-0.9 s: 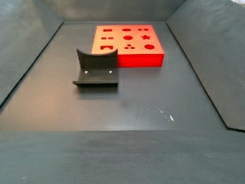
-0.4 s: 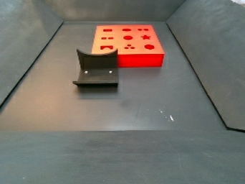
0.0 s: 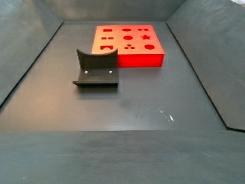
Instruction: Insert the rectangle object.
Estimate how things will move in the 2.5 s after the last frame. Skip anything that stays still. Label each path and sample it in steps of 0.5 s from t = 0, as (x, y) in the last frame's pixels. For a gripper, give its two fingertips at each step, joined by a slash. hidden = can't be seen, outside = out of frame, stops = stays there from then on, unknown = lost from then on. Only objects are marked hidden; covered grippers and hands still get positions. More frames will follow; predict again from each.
purple rectangular block: hidden (117, 0) (112, 3) (108, 6) (107, 12) (107, 19)
robot gripper: outside outside outside outside (100, 9)/(112, 9) (101, 14)/(112, 14)

